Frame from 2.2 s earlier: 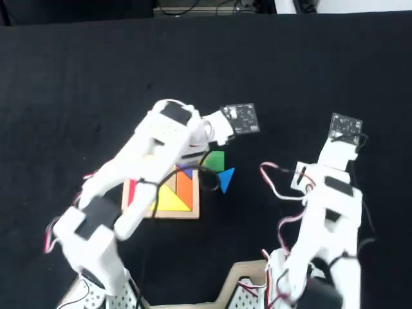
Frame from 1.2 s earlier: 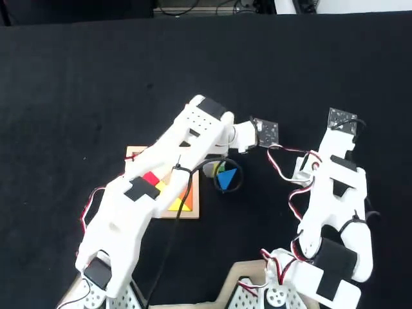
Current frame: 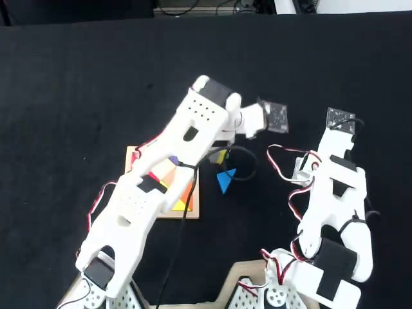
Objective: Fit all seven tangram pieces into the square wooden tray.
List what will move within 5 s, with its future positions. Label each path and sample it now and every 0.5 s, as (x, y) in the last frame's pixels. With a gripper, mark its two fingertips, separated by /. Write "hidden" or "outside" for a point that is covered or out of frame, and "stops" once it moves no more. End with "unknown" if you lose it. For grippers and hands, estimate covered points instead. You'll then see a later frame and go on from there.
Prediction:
green square piece: hidden hidden (158, 153) (155, 164) (157, 165) (158, 170) (160, 171) (161, 171) (163, 171) stops
left gripper: (209, 152)/(225, 153) (176, 151)/(190, 144) (154, 158)/(168, 146) (152, 169)/(167, 156) (153, 170)/(169, 158) (155, 174)/(170, 162) (156, 176)/(170, 165) (157, 176)/(169, 167) (158, 176)/(168, 169) (158, 174)/(167, 168) (155, 171)/(163, 164)

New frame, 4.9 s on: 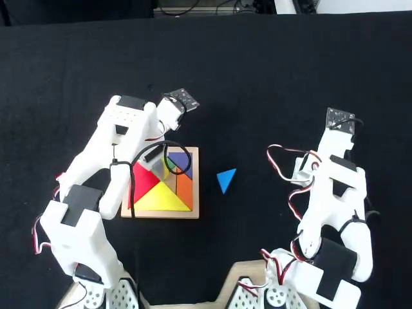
green square piece: (163, 168) (161, 165) (160, 163) (158, 161) (158, 161) (162, 166) (164, 170) (162, 170) (162, 170) (162, 170) hidden
left gripper: (156, 172)/(165, 165) (150, 166)/(158, 160) (143, 160)/(151, 154) (139, 155)/(147, 149) (145, 155)/(153, 149) (149, 162)/(156, 156) (152, 167)/(160, 162) (161, 151)/(170, 145) (207, 175)/(217, 167) (221, 183)/(234, 173) (223, 184)/(238, 173)
right gripper: (310, 185)/(314, 177) (310, 185)/(314, 177) (310, 185)/(314, 177) (310, 185)/(314, 177) (308, 185)/(312, 177) (308, 185)/(312, 177) (308, 185)/(312, 177) (317, 183)/(321, 175) (322, 184)/(326, 176) stops

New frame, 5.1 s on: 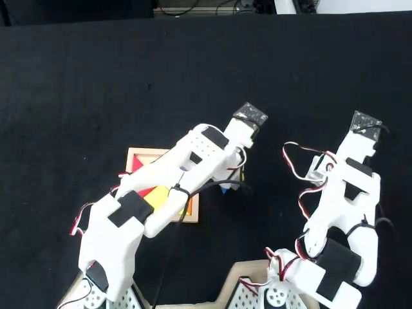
small blue triangle piece: (226, 178) (226, 178) (225, 178) (222, 178) (205, 173) (180, 166) (169, 174) (170, 182) stops
left gripper: (223, 184)/(238, 173) (223, 186)/(238, 175) (222, 184)/(237, 175) (219, 182)/(233, 175) (204, 176)/(218, 169) (180, 169)/(193, 159) (167, 176)/(177, 164) (169, 182)/(179, 168) (129, 153)/(139, 143) (77, 194)/(82, 184) (77, 207)/(84, 196)
right gripper: (321, 183)/(325, 176) (320, 183)/(324, 175) (320, 183)/(324, 175) (320, 183)/(324, 175) (320, 183)/(324, 175) (319, 183)/(323, 175) (318, 182)/(322, 174) (318, 182)/(322, 174) (313, 181)/(317, 173) (235, 176)/(232, 167) (191, 171)/(186, 164)

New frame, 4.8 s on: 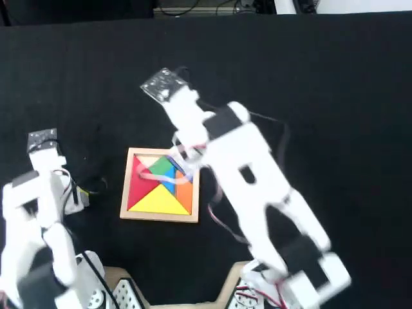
right gripper: (195, 169)/(190, 162) (185, 173)/(180, 167) (173, 172)/(167, 166) (170, 174)/(161, 171) (177, 182)/(165, 180) (175, 183)/(162, 183) (171, 183)/(157, 183) (171, 183)/(156, 183) (171, 182)/(156, 182) (171, 183)/(157, 183) (168, 181)/(156, 181)

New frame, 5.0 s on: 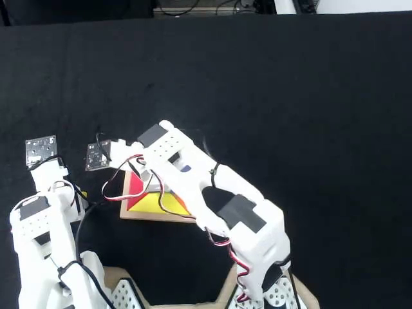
right gripper: (168, 181)/(156, 181) (177, 183)/(166, 183) (187, 186)/(176, 185) (190, 186)/(179, 185) (183, 182)/(173, 181) (176, 187)/(166, 186) (169, 187)/(159, 186) (166, 179)/(156, 178) (167, 172)/(158, 171) (159, 162)/(150, 161) (158, 160)/(149, 159)

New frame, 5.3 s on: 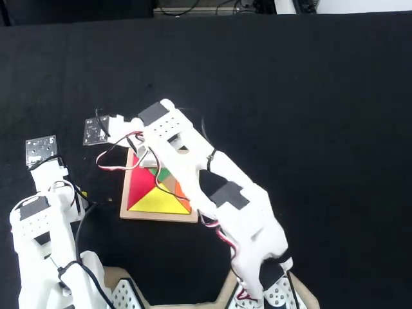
left gripper: (75, 211)/(84, 199) (75, 211)/(84, 199) (75, 211)/(84, 199) (75, 211)/(84, 199) (75, 211)/(84, 199) (75, 211)/(84, 199) (69, 153)/(77, 146) (58, 112)/(65, 109) (40, 116)/(48, 113) (53, 135)/(60, 133) (79, 158)/(84, 156)
right gripper: (158, 158)/(148, 158) (162, 158)/(153, 157) (185, 150)/(177, 147) (206, 159)/(199, 154) (209, 158)/(202, 153) (206, 155)/(199, 150) (234, 115)/(229, 110) (272, 96)/(271, 93) (313, 124)/(318, 123) (307, 138)/(315, 138) (279, 144)/(285, 144)

